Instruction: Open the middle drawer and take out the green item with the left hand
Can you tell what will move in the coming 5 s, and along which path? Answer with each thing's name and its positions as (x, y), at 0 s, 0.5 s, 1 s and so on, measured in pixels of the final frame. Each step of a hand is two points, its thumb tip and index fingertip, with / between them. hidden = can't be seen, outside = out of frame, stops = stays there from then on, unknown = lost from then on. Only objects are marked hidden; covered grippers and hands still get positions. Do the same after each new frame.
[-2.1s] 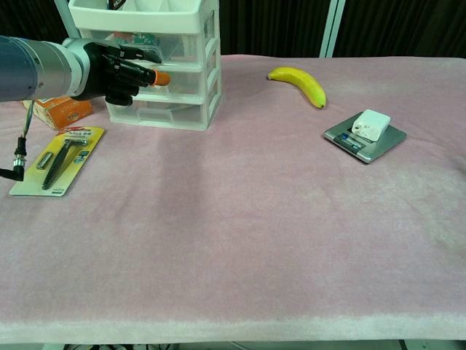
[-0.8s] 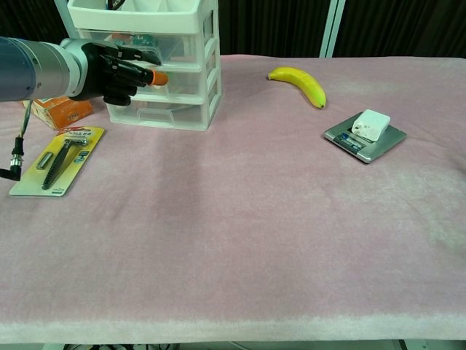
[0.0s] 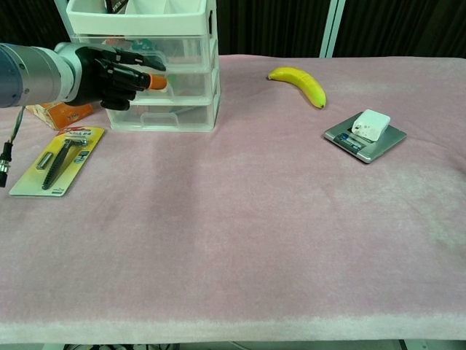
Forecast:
clear plastic drawer: (144, 44) (143, 47) (143, 47) (143, 47) (143, 47) (139, 55) (135, 62) (132, 69) (127, 76) stops
green toy tank: (142, 49) (140, 53) (140, 53) (140, 53) (140, 53) (136, 58) (131, 68) (127, 75) (123, 79) stops
small orange cup: (116, 39) (114, 42) (114, 42) (114, 42) (114, 42) (108, 46) (101, 53) (95, 59) (90, 65) stops
teal binder clip: (115, 50) (113, 53) (113, 53) (113, 53) (113, 53) (109, 59) (100, 70) (95, 76) (90, 82) stops
black robot hand with orange thumb: (165, 83)/(165, 69) (149, 91)/(155, 79) (128, 68)/(140, 39) (122, 66)/(135, 39) (122, 70)/(133, 42) (119, 81)/(128, 60) (112, 85)/(120, 70) (105, 88)/(114, 71) (95, 93)/(106, 78) (88, 72)/(102, 46) (78, 54)/(91, 13)

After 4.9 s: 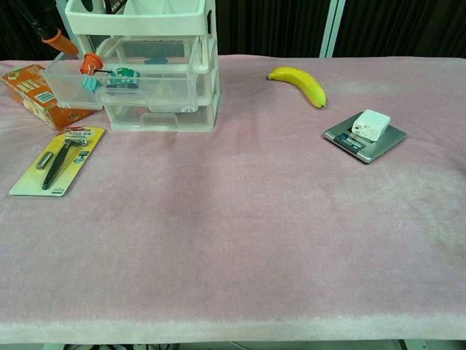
small orange cup: (92, 64) (92, 64) (92, 64) (91, 66) (92, 65) (92, 66) (92, 66) (91, 67) (87, 77) stops
teal binder clip: (90, 82) (90, 82) (90, 83) (92, 85) (92, 83) (92, 84) (93, 84) (93, 87) (88, 97) stops
black robot hand with orange thumb: (76, 52)/(90, 10) (91, 61)/(96, 28) (109, 77)/(112, 53) (119, 89)/(122, 64) (119, 80)/(120, 56) (125, 86)/(124, 62) (126, 88)/(124, 66) (120, 87)/(118, 68) (121, 86)/(121, 67) (120, 89)/(121, 70) (121, 93)/(122, 73)

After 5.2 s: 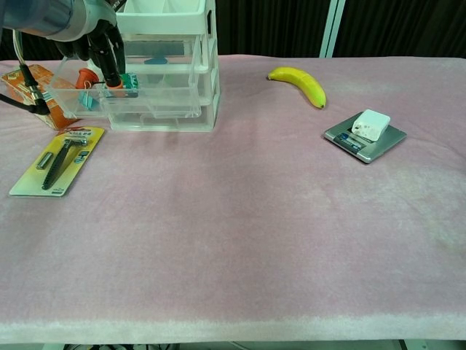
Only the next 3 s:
green toy tank: (122, 85) (125, 80) (129, 49) (82, 38) (39, 136) (60, 205) (68, 219)
black robot hand with orange thumb: (121, 95)/(122, 74) (124, 86)/(125, 69) (128, 55)/(130, 35) (77, 41)/(85, 20) (29, 141)/(44, 120) (51, 210)/(66, 190) (56, 223)/(74, 193)

